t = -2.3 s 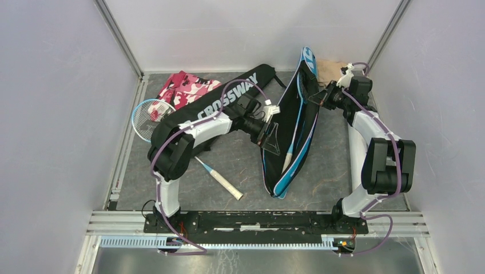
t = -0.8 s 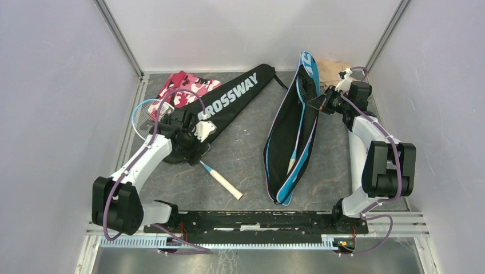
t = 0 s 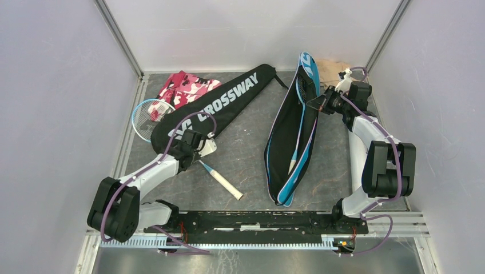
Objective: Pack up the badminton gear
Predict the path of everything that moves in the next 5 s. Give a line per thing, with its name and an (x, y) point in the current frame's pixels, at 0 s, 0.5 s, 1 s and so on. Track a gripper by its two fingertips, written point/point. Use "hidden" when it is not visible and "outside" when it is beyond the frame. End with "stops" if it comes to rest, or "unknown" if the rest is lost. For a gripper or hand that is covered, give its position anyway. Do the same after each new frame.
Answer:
blue badminton racket: (185, 147) (185, 147) (185, 147) (185, 147) (185, 147) (185, 147) (185, 147) (182, 149) (172, 147) (167, 135) (179, 84)
black CROSSWAY racket cover: (211, 111) (213, 109) (231, 99) (233, 102) stops
robot's left gripper: (178, 150)/(182, 158) (183, 147)/(183, 147) (199, 127)/(199, 127) (205, 119)/(204, 132) (182, 124)/(192, 143) (171, 136)/(191, 138) (177, 149)/(191, 146) (180, 151)/(186, 149) (174, 147)/(174, 147) (166, 136)/(166, 136) (181, 86)/(181, 86)

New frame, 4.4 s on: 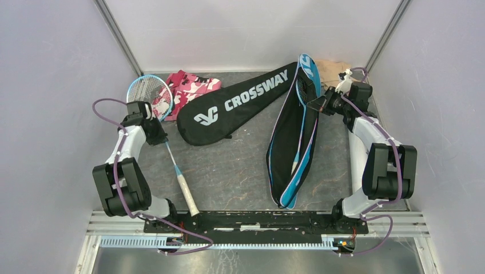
blue badminton racket: (166, 142) (177, 91) (223, 106) (235, 124) (245, 130) (260, 135) (278, 141) (283, 144) (285, 144) (289, 140) (295, 131)
robot's left gripper: (167, 140)/(167, 140) (172, 93)/(172, 93) (222, 108)/(222, 108) (229, 130)/(229, 130) (247, 132)/(247, 132) (271, 132)/(271, 132) (281, 135)/(290, 142) (272, 158)/(281, 167) (282, 167)/(284, 168) (290, 158)/(290, 158) (295, 144)/(295, 144)
robot's right gripper: (308, 104)/(308, 104) (305, 101)/(305, 101) (304, 99)/(304, 99) (301, 95)/(301, 95) (293, 99)/(293, 99) (292, 99)/(292, 99) (296, 101)/(296, 101) (299, 100)/(299, 100) (298, 101)/(298, 101) (298, 105)/(298, 105) (298, 107)/(298, 107)

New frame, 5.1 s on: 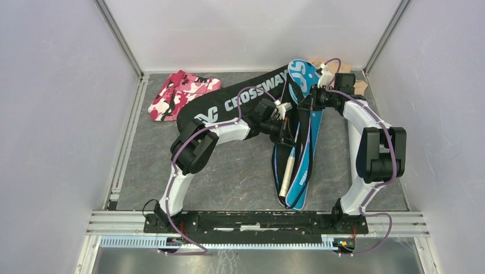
blue badminton racket: (296, 129) (298, 126) (300, 124) (300, 121) (285, 128) (268, 137) (269, 142) (269, 145) (268, 144) (261, 139) (246, 141)
blue badminton racket: hidden hidden (301, 123) (300, 121) (285, 128) (268, 137) (269, 142) (269, 145) (268, 145) (261, 141) (246, 142)
blue SPORT racket bag: (298, 132) (297, 134) (297, 131) (298, 128) (286, 135) (273, 142) (273, 146) (273, 149) (271, 148) (264, 143) (248, 141)
robot's left gripper: (295, 145)/(295, 145) (297, 148)/(299, 148) (292, 150)/(297, 152) (273, 129)/(280, 141) (252, 94)/(258, 114) (241, 93)/(242, 116) (229, 112)/(222, 133) (225, 119)/(218, 138) (223, 115)/(218, 129) (210, 128)/(210, 129) (191, 131)/(190, 132)
robot's right gripper: (298, 106)/(298, 106) (295, 107)/(295, 107) (296, 105)/(296, 105) (300, 99)/(300, 99) (287, 106)/(287, 106) (267, 116)/(267, 116) (263, 124)/(263, 124) (263, 128)/(263, 128) (263, 127)/(263, 127) (260, 119)/(261, 114) (266, 119)/(267, 105)

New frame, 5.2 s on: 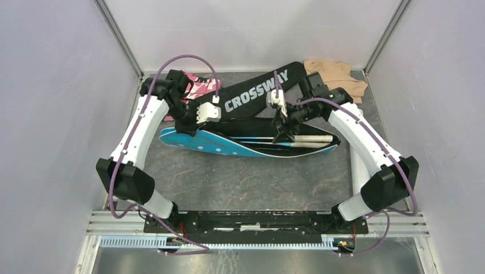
blue SPORT racket bag: (249, 139) (249, 137) (249, 138) (249, 152) (249, 167) (250, 167) (251, 167) (252, 162) (252, 152) (255, 147) (257, 147)
robot's left gripper: (195, 133)/(195, 135) (199, 135)/(199, 136) (200, 134)/(200, 140) (204, 130)/(203, 142) (201, 131)/(200, 146) (193, 132)/(195, 145) (199, 143)/(199, 151) (200, 144)/(200, 144) (199, 137)/(199, 137) (199, 129)/(199, 129) (200, 131)/(200, 131)
robot's right gripper: (272, 141)/(271, 125) (275, 161)/(274, 149) (273, 147)/(273, 147) (272, 145)/(272, 145) (273, 148)/(273, 148) (273, 147)/(273, 147) (273, 148)/(273, 148) (276, 149)/(276, 148) (277, 149)/(280, 129) (282, 148)/(286, 125) (287, 149)/(291, 127)

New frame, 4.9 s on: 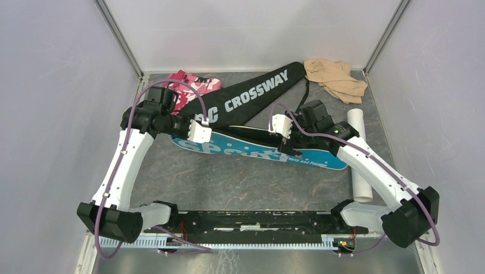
robot's left gripper: (199, 129)/(199, 129) (202, 133)/(202, 133) (211, 124)/(209, 143) (234, 118)/(228, 143) (251, 128)/(243, 147) (235, 135)/(229, 147) (206, 129)/(203, 137) (223, 120)/(216, 140) (242, 130)/(236, 141) (228, 133)/(224, 141) (204, 129)/(202, 138)
robot's right gripper: (286, 149)/(290, 127) (285, 153)/(287, 135) (282, 148)/(282, 148) stops

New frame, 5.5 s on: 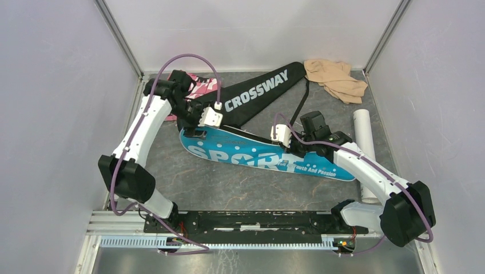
blue SPORT racket bag: (262, 152) (262, 152) (262, 152) (262, 154) (262, 157) (260, 156) (256, 146) (254, 135) (253, 140) (253, 145) (254, 149)
robot's left gripper: (212, 122)/(207, 139) (233, 122)/(228, 141) (231, 127)/(227, 140) (223, 133)/(220, 143) (217, 142)/(215, 149) (215, 141)/(214, 147) (214, 132)/(215, 137) (211, 127)/(211, 132) (211, 140)/(211, 144) (211, 147)/(212, 152) (210, 153)/(210, 160)
robot's right gripper: (285, 149)/(285, 149) (285, 149)/(285, 149) (285, 150)/(285, 150) (286, 152)/(286, 152) (287, 156)/(287, 156) (285, 153)/(285, 153) (279, 144)/(279, 144) (277, 128)/(277, 128) (269, 149)/(268, 134) (254, 149)/(254, 149) (255, 153)/(255, 153)

